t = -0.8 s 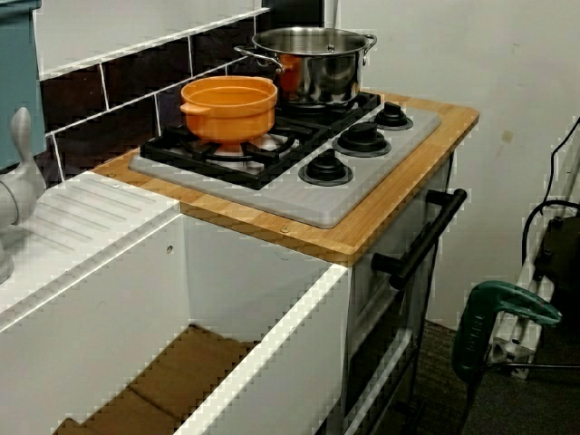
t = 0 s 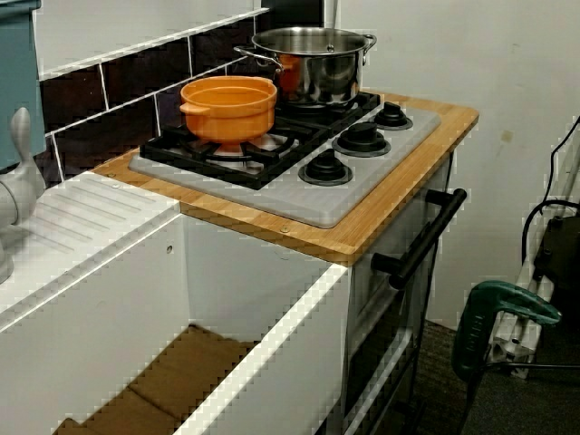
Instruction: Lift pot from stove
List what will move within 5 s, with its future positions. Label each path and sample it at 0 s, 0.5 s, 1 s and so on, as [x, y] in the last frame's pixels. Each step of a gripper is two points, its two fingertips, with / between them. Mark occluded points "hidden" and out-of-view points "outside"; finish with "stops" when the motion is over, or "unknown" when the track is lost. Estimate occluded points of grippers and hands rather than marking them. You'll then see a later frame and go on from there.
orange pot: [228, 109] [228, 109] [228, 109] [228, 109] [228, 109] [228, 109] [228, 109] [216, 108] [205, 111] [205, 109] hidden
black robot gripper: outside outside outside [229, 14]/[290, 18] [230, 32]/[289, 37] [231, 51]/[288, 57] [231, 70]/[287, 77] [217, 100]/[273, 107] [220, 119]/[260, 125] [243, 110]/[259, 113] outside

